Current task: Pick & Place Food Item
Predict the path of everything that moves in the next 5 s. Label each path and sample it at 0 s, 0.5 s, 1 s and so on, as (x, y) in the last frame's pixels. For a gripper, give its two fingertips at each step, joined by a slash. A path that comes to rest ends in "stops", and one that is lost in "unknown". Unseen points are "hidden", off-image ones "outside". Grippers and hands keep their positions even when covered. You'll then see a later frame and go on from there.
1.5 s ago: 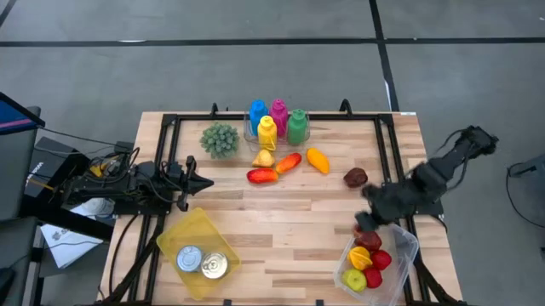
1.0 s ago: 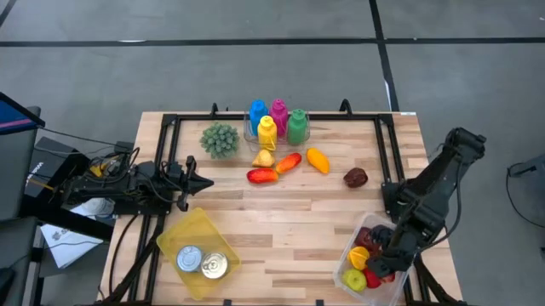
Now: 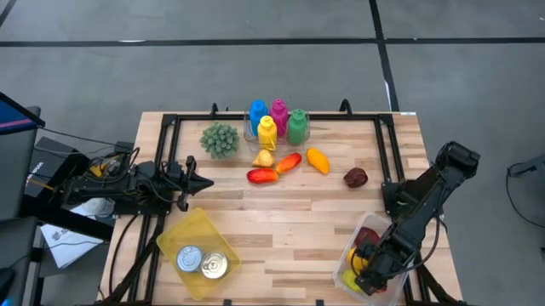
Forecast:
small dark red fruit: (379, 286) (375, 289) (372, 291) stops
dark brown toy meat: (355, 178) (355, 178) (355, 178) (355, 178) (355, 178) (355, 178) (355, 178) (357, 178) (351, 180) (345, 193) (350, 223)
robot's right gripper: (377, 287)/(385, 280) (379, 297)/(390, 286) (341, 276)/(346, 271) (299, 198)/(306, 189) (332, 179)/(348, 167) (347, 176)/(362, 162) (350, 178)/(365, 163) (356, 187)/(369, 175) (358, 188)/(366, 180) (329, 191)/(336, 182) (347, 226)/(352, 218)

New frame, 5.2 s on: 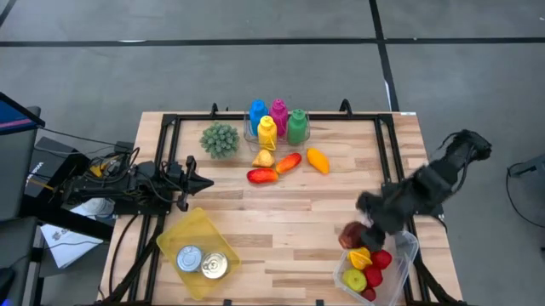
dark brown toy meat: (353, 235) (354, 248) (356, 261) (354, 268) (351, 272) stops
robot's right gripper: (360, 244)/(366, 235) (373, 272)/(382, 262) (365, 273)/(372, 262) (363, 278)/(370, 266) (358, 283)/(365, 270) (358, 283)/(365, 270) (357, 284)/(366, 268) (358, 283)/(366, 267) (318, 213)/(328, 202) (311, 174)/(323, 164) (312, 163)/(323, 154)

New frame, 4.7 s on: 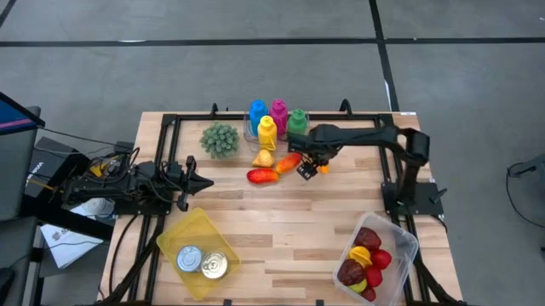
yellow-orange mango: (318, 161) (316, 167) (315, 174) (313, 181) (300, 204) (286, 227) (286, 235) (318, 271) (365, 261) hidden hidden
robot's right gripper: (314, 170)/(325, 160) (311, 164)/(322, 155) (313, 177)/(326, 166) (315, 190)/(321, 182) (304, 215)/(310, 207) (286, 238)/(286, 229) (290, 248)/(283, 238) (321, 288)/(318, 280) (379, 270)/(383, 258) (405, 265)/(403, 250) (392, 266)/(384, 251)

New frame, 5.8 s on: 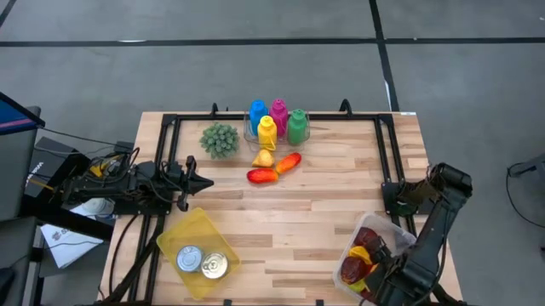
large red pepper: (262, 176) (262, 176) (262, 176) (262, 176) (262, 176) (262, 176) (262, 176) (262, 176) (263, 182) (264, 197) (265, 212)
robot's right gripper: (391, 276)/(381, 262) (392, 283)/(381, 267) (390, 281)/(381, 265) (389, 285)/(379, 268) (388, 287)/(379, 270) (390, 290)/(377, 265) (372, 266)/(366, 240) (280, 192)/(284, 170) (265, 187)/(268, 168) (269, 192)/(271, 180) (274, 221)/(273, 209)

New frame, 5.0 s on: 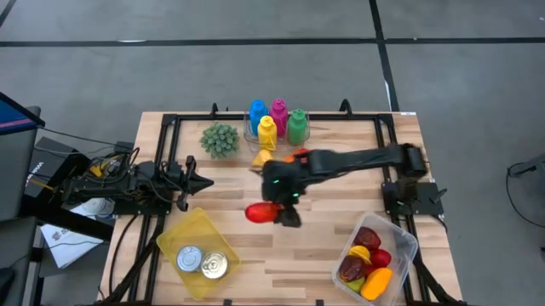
large red pepper: (265, 212) (309, 223) (354, 233) (386, 242) (374, 249) (373, 249) stops
robot's right gripper: (274, 221)/(273, 209) (313, 247)/(308, 232) (370, 249)/(378, 236) (393, 257)/(402, 245) (381, 265)/(390, 254) (378, 265)/(387, 252) (374, 264)/(382, 251) (372, 267)/(382, 249) (325, 190)/(343, 183) (289, 161)/(307, 160) (287, 156)/(304, 158)

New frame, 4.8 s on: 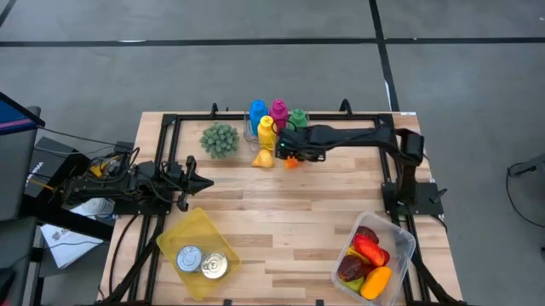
red-orange pepper: (296, 158) (297, 158) (312, 174) (315, 175) (319, 180) (318, 192) (324, 207) (349, 215) (375, 224) (373, 232) (372, 241)
robot's right gripper: (287, 155)/(305, 157) (289, 158)/(305, 160) (304, 175)/(319, 173) (306, 168)/(319, 160) (315, 188)/(316, 174) (318, 197)/(318, 186) (301, 220)/(301, 208) (349, 223)/(352, 213) (369, 225)/(377, 213) (377, 236)/(385, 223) (377, 243)/(384, 230)

